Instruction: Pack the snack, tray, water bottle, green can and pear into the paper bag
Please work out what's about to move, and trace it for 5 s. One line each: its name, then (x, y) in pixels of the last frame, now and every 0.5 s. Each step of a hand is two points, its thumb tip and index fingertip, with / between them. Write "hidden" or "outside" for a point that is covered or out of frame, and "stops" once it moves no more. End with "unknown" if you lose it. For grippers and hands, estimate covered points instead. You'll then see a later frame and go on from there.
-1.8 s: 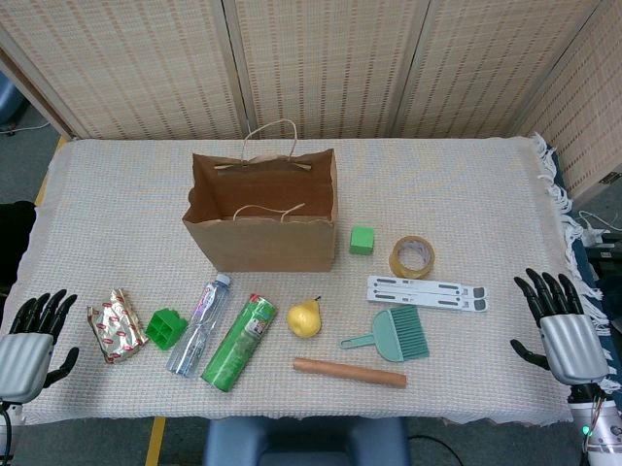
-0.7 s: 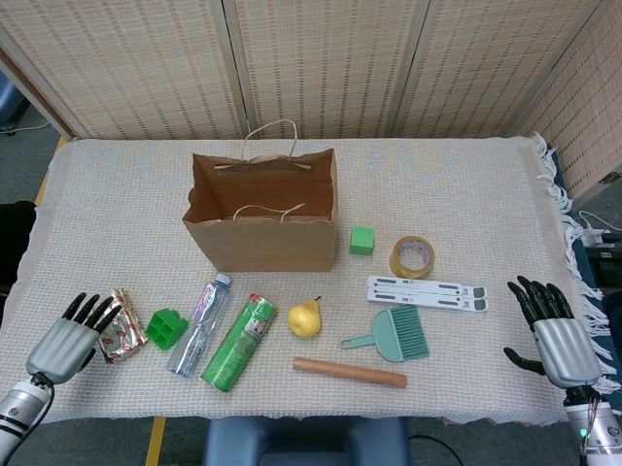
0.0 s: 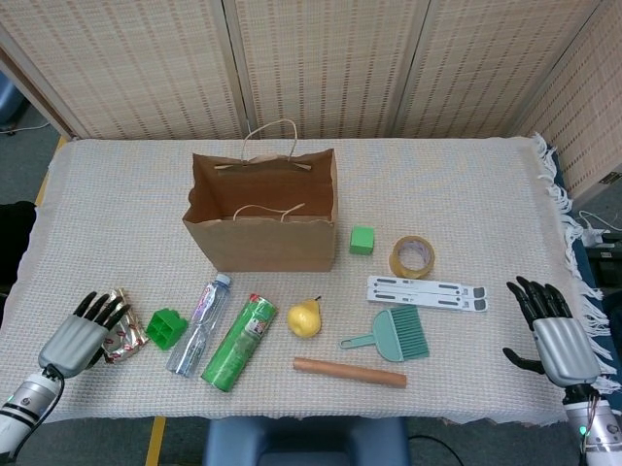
foil snack packet: (117, 326) (117, 326) (117, 326) (117, 326) (117, 326) (117, 326) (119, 327) (114, 330) (92, 309) (79, 245) (134, 187)
left robot hand: (104, 349)/(129, 306) (121, 357)/(122, 307) (104, 341)/(111, 291) (111, 339)/(127, 300) (118, 341)/(138, 308) (119, 339)/(136, 311) (121, 342)/(139, 323) (121, 347)/(139, 334) (99, 324)/(114, 300) (81, 264)/(84, 220) (140, 214)/(114, 153)
right robot hand: (503, 349)/(508, 283) (500, 351)/(502, 285) (500, 351)/(503, 285) (498, 353)/(500, 287) (495, 356)/(497, 289) (494, 357)/(496, 290) (492, 354)/(494, 287) (488, 350)/(492, 283) (484, 347)/(492, 282) stops

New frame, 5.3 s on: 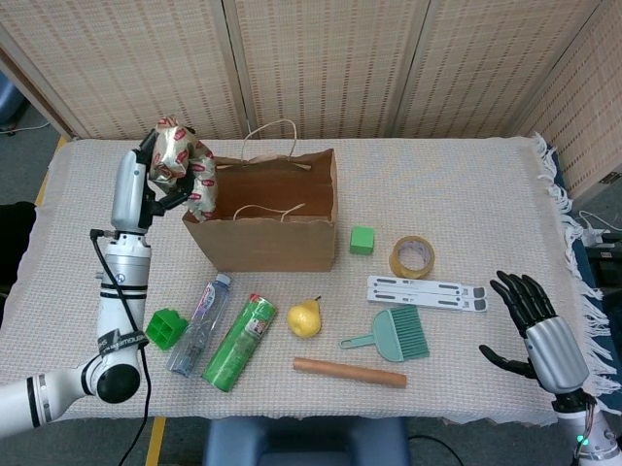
foil snack packet: (183, 167) (226, 179) (251, 196) hidden hidden hidden hidden hidden hidden hidden hidden
green plastic tray: (166, 328) (166, 328) (166, 328) (166, 328) (166, 328) (166, 328) (166, 328) (165, 328) (141, 303) (126, 240) (171, 176)
left robot hand: (188, 193)/(161, 131) (229, 200)/(215, 144) (251, 211)/(244, 158) (220, 213)/(215, 157) (117, 268)/(119, 221) (119, 340)/(138, 291) (153, 352)/(180, 311) (157, 352)/(183, 316) (138, 323)/(156, 289) (129, 262)/(135, 220) (180, 201)/(172, 152)

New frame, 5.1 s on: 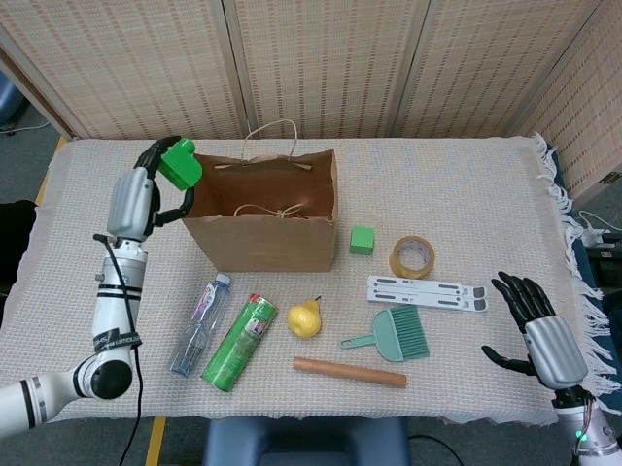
green plastic tray: (180, 163) (250, 182) hidden hidden hidden hidden hidden hidden hidden hidden hidden
clear water bottle: (199, 327) (199, 327) (199, 327) (199, 327) (199, 327) (199, 327) (199, 327) (200, 326) (189, 321) (146, 287) (113, 225)
left robot hand: (191, 189)/(180, 139) (255, 206)/(245, 161) (252, 212)/(247, 164) (200, 226)/(200, 180) (138, 271)/(149, 229) (144, 325)/(173, 303) (169, 350)/(200, 340) (186, 362)/(216, 355) (178, 362)/(207, 356) (140, 333)/(169, 318) (121, 266)/(138, 226)

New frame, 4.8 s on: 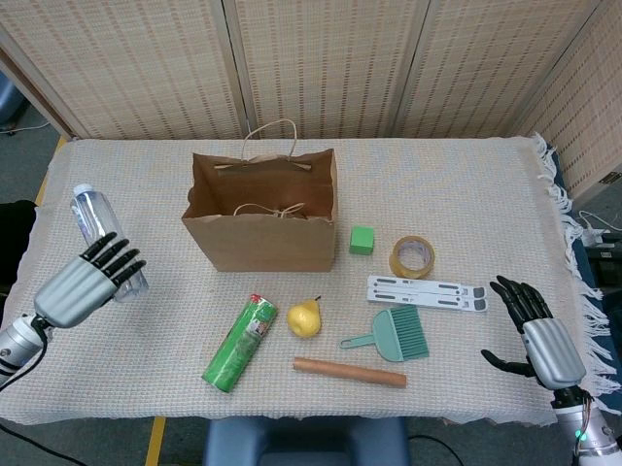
clear water bottle: (109, 244) (119, 196) (200, 192) (260, 205) (288, 208) (303, 217) stops
green cylindrical can: (240, 344) (240, 344) (240, 344) (240, 344) (240, 344) (240, 344) (240, 344) (240, 344) (242, 341) (254, 321) (252, 317)
left robot hand: (113, 294)/(145, 263) (133, 223)/(128, 171) (206, 212)/(208, 166) (264, 230)/(266, 180) (267, 242)/(261, 181) (160, 227)/(174, 218) (155, 312)/(182, 286) (197, 397)/(226, 397) (230, 391)/(258, 392) (246, 371)/(276, 372) (229, 366)/(257, 368)

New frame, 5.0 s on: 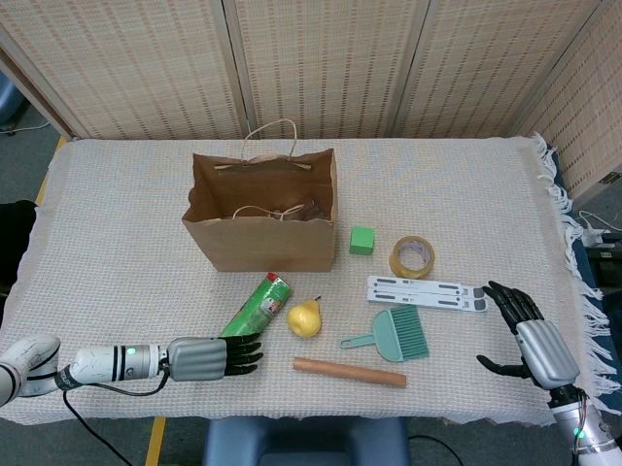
green cylindrical can: (252, 317) (257, 311) (258, 306) (259, 306) (259, 306) (259, 306) (259, 306) (259, 305) (258, 305) (253, 301) (245, 306)
left robot hand: (229, 366)/(257, 368) (243, 363)/(271, 363) (228, 343)/(252, 342) (212, 341)/(236, 340) (242, 352)/(270, 353) (258, 340)/(287, 340) (260, 330)/(287, 328) (252, 319)/(278, 315) (246, 321)/(272, 316) (238, 319)/(262, 316) (231, 324)/(254, 322)

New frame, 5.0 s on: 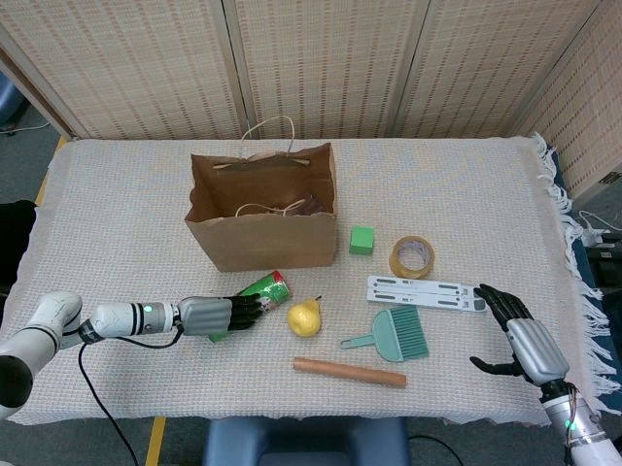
green cylindrical can: (245, 306) (204, 292) (181, 286) (177, 284) (177, 284) (177, 284) (177, 284) (177, 284) (177, 282) (172, 273) (83, 208)
left robot hand: (231, 324)/(254, 322) (193, 313)/(215, 309) (174, 307)/(195, 300) (169, 298)/(197, 280) (161, 289)/(179, 243) (179, 309)/(182, 259) (189, 303)/(187, 255) (189, 304)/(182, 258) (178, 300)/(171, 254) (161, 297)/(155, 261) (90, 240)/(59, 206)

